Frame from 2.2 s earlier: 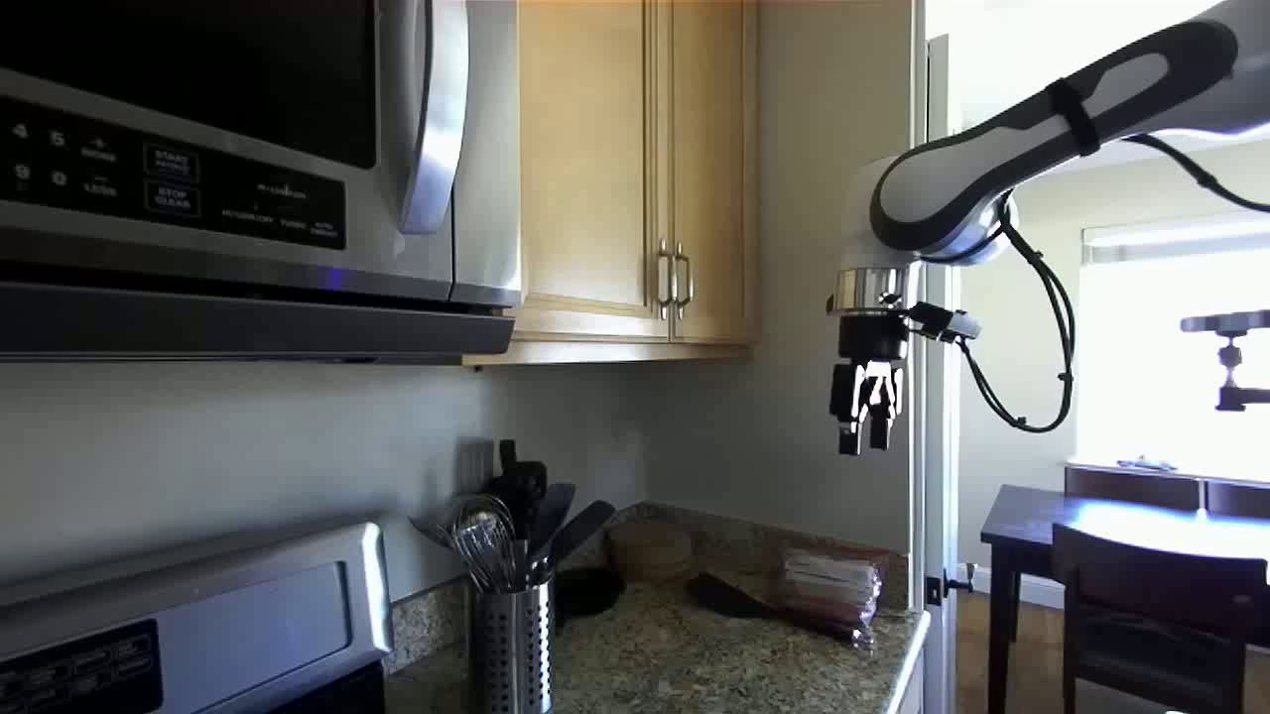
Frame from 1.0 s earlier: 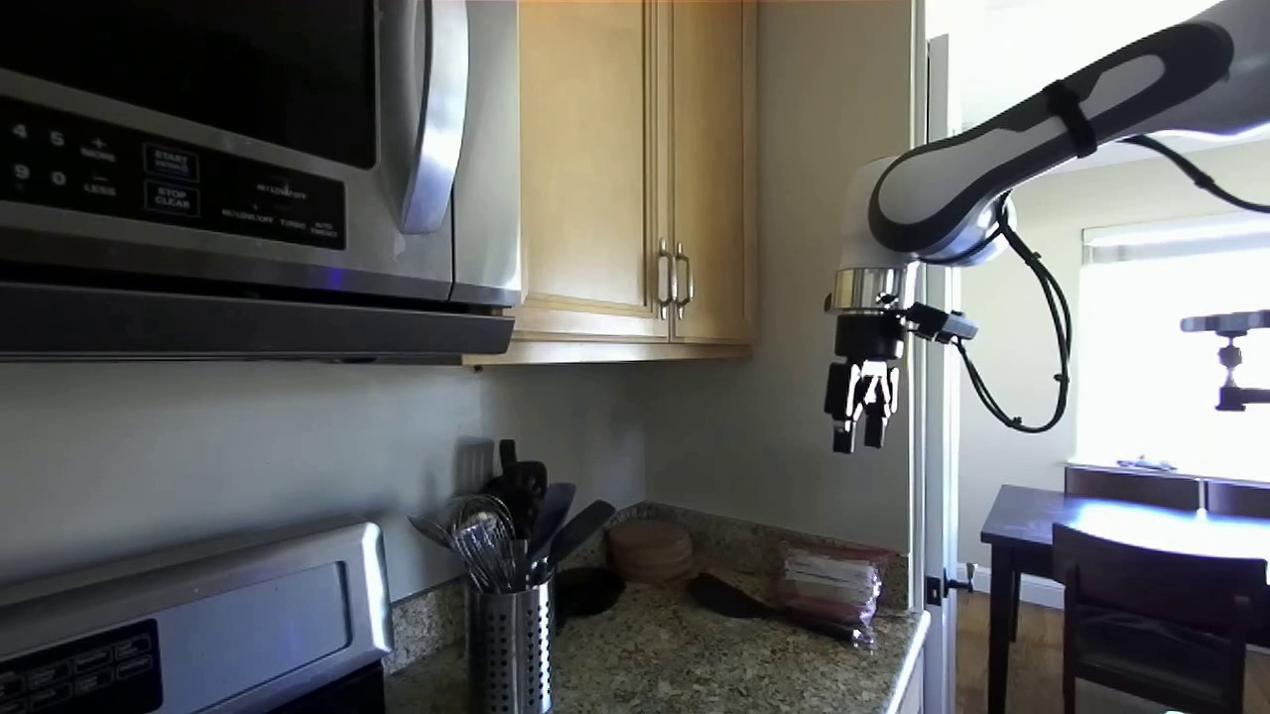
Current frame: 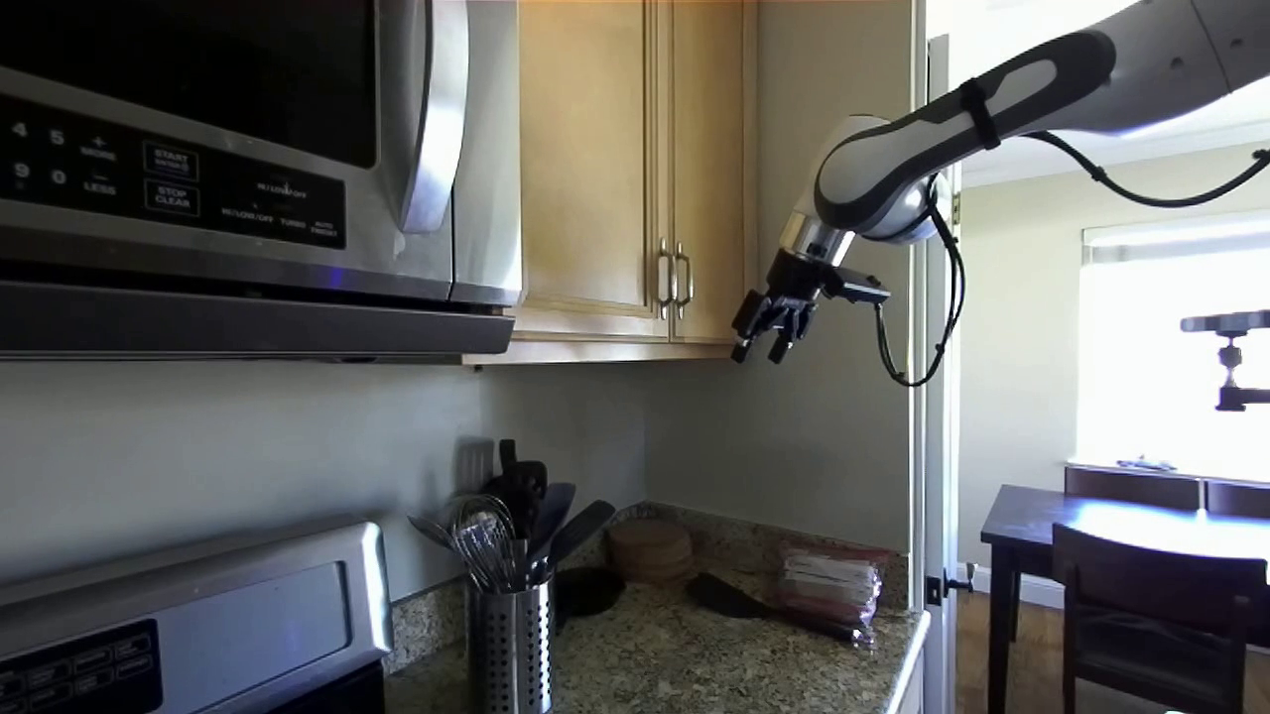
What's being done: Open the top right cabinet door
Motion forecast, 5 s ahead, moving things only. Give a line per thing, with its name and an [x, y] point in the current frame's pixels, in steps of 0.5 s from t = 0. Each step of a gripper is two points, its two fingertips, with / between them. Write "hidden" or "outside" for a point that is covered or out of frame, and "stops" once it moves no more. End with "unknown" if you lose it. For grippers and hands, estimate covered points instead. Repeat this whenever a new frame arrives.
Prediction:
wooden cabinet door: [714, 167] [714, 167] [714, 167] [714, 167] [714, 167] [714, 167] [714, 167] [730, 166] [748, 165] [767, 165] [780, 165]
gripper: [771, 361]/[738, 361] [768, 360]/[735, 361] [743, 318]/[708, 314] [723, 288]/[692, 282] [698, 282]/[683, 278] [688, 281]/[679, 278] [688, 280]/[681, 278] [706, 280]/[700, 278] [736, 279]/[731, 277] [793, 277]/[788, 274] [882, 272]/[873, 270]

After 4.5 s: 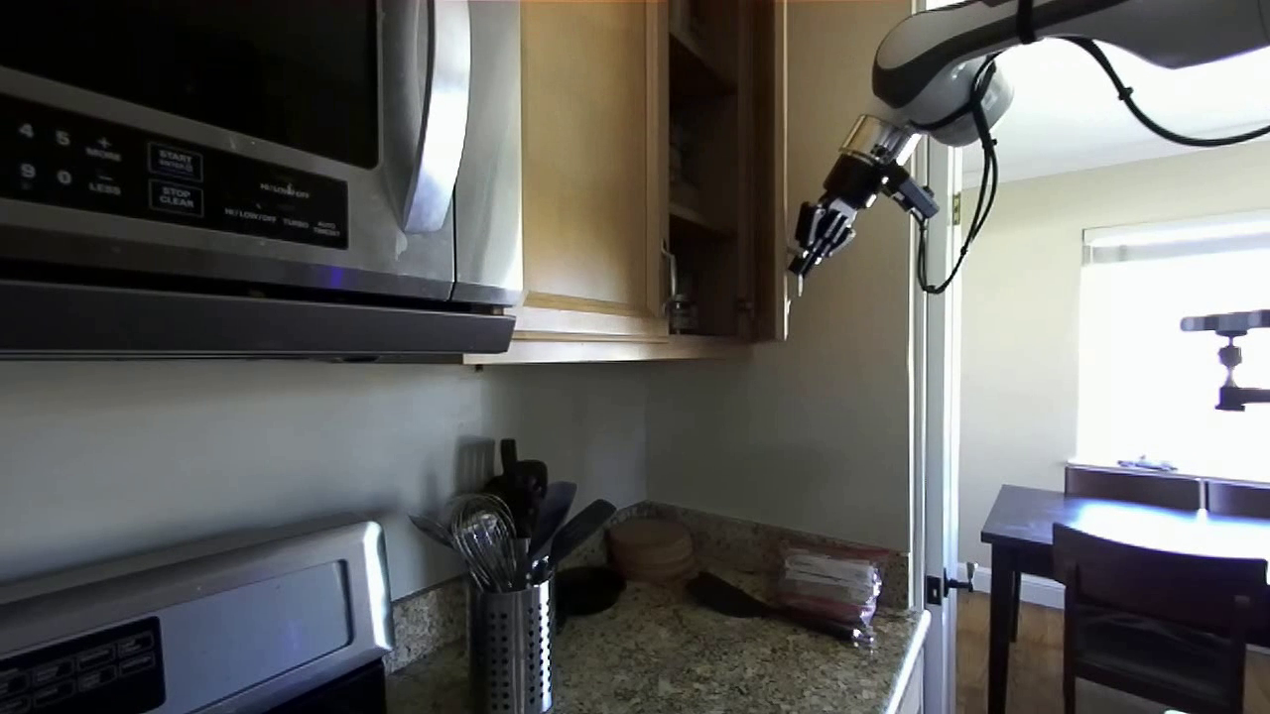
wooden cabinet door: [768, 165] [781, 165] [793, 165] [804, 165] [804, 165] [804, 165] [804, 165] [804, 165] [814, 165] [830, 165] [843, 167]
gripper: [799, 277]/[794, 274] [885, 271]/[874, 269] [884, 282]/[857, 283] [882, 295]/[853, 299] [880, 282]/[854, 280] [833, 247]/[806, 241] [788, 254]/[756, 263] [782, 287]/[765, 294] [799, 289]/[799, 289] [837, 296]/[836, 296] [845, 306]/[845, 306]

